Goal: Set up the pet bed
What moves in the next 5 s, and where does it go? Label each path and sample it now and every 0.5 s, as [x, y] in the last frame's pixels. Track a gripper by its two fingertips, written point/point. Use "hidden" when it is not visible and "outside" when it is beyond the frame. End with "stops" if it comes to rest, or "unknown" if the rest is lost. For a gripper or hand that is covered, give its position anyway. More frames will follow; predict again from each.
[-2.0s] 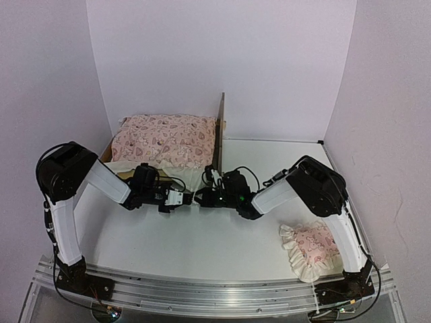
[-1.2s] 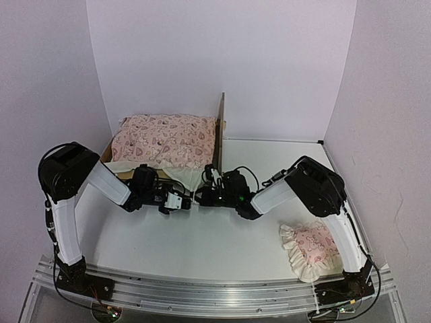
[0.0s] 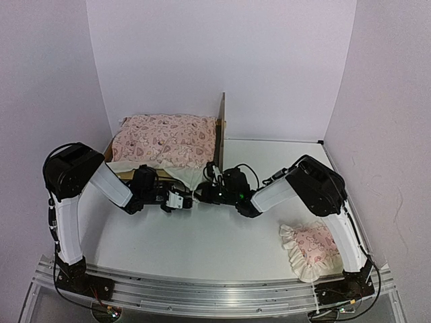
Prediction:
robot's right gripper: [192, 191]/[192, 191] [192, 192]/[195, 192] [199, 197]/[200, 197] [199, 197]/[200, 197] [199, 200]/[199, 200] [196, 199]/[196, 199] [196, 200]/[196, 199] [195, 199]/[195, 199] [195, 199]/[196, 199] [203, 198]/[207, 196] [208, 199]/[212, 197]

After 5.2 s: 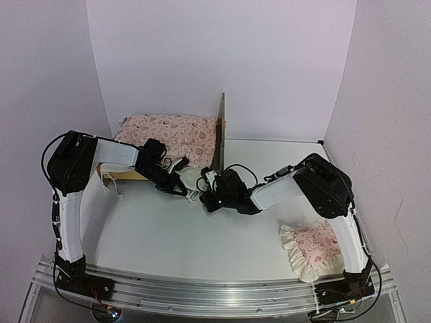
robot's left gripper: [186, 194]/[186, 194] [185, 194]/[185, 194] [185, 194]/[185, 194] [185, 194]/[185, 194] [185, 194]/[185, 194] [181, 194]/[181, 194] [178, 188]/[179, 189] [201, 194]/[200, 202] [196, 194]/[196, 199] [184, 191]/[185, 196] [182, 193]/[183, 197]
robot's right gripper: [202, 198]/[206, 196] [199, 192]/[205, 190] [193, 192]/[199, 190] [191, 194]/[197, 191] [196, 197]/[196, 197] [214, 205]/[214, 205] [230, 199]/[230, 199] [226, 194]/[227, 194] [216, 205]/[225, 198] [203, 199]/[212, 190] [209, 193]/[210, 192]

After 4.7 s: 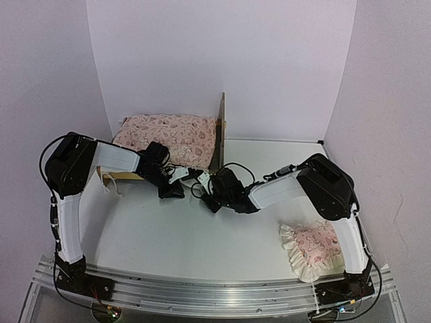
robot's left gripper: [183, 192]/[184, 196] [182, 192]/[183, 196] [186, 181]/[186, 188] [184, 183]/[184, 190] [184, 183]/[184, 190] [186, 184]/[186, 191] [195, 192]/[195, 200] [202, 196]/[201, 201] [202, 195]/[202, 195] [201, 196]/[201, 196] [202, 192]/[202, 192]
robot's right gripper: [203, 198]/[212, 190] [210, 195]/[210, 195] [214, 198]/[219, 195] [209, 196]/[216, 188] [211, 194]/[217, 188] [212, 195]/[213, 195] [205, 198]/[205, 198] [204, 197]/[204, 197] [215, 201]/[223, 197] [211, 208]/[217, 196] [210, 203]/[210, 202]

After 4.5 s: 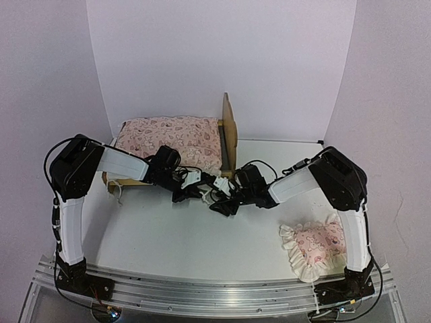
robot's left gripper: [201, 196]/[201, 196] [202, 192]/[202, 192] [184, 188]/[184, 188] [179, 189]/[179, 189] [163, 171]/[164, 184] [107, 154]/[114, 168] [111, 158]/[114, 168] [113, 170]/[113, 170] [107, 168]/[107, 168] [105, 172]/[107, 178] [122, 157]/[125, 170]
robot's right gripper: [211, 208]/[216, 196] [212, 202]/[212, 202] [247, 190]/[247, 190] [248, 186]/[248, 186] [242, 182]/[252, 179] [192, 141]/[203, 139] [193, 164]/[205, 160] [204, 164]/[204, 164] [204, 158]/[204, 158] [205, 178]/[216, 174] [299, 168]/[315, 174]

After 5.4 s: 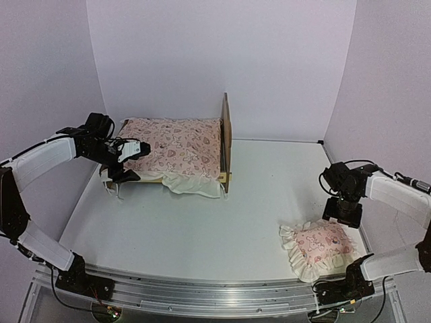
small pink ruffled pillow: [319, 246] [286, 201] [252, 156] [222, 116] [212, 114] [202, 113] [196, 113] [202, 124] [201, 133] stops
robot's left gripper: [138, 159]/[140, 179] [143, 143]/[150, 160] [144, 143]/[152, 158] [151, 133]/[157, 142] [156, 125]/[157, 133] [175, 117]/[175, 117] [189, 114]/[189, 114] [198, 119]/[199, 118] [184, 110]/[196, 116] [150, 94]/[163, 101] [76, 154]/[95, 153]
robot's right gripper: [329, 219]/[349, 225] [330, 241]/[333, 241] [287, 167]/[287, 167] [216, 103]/[216, 103] [178, 120]/[178, 120] [189, 120]/[203, 112] [247, 118]/[276, 111] [247, 127]/[276, 120] [246, 128]/[274, 122] [285, 156]/[311, 155] [325, 199]/[347, 205]

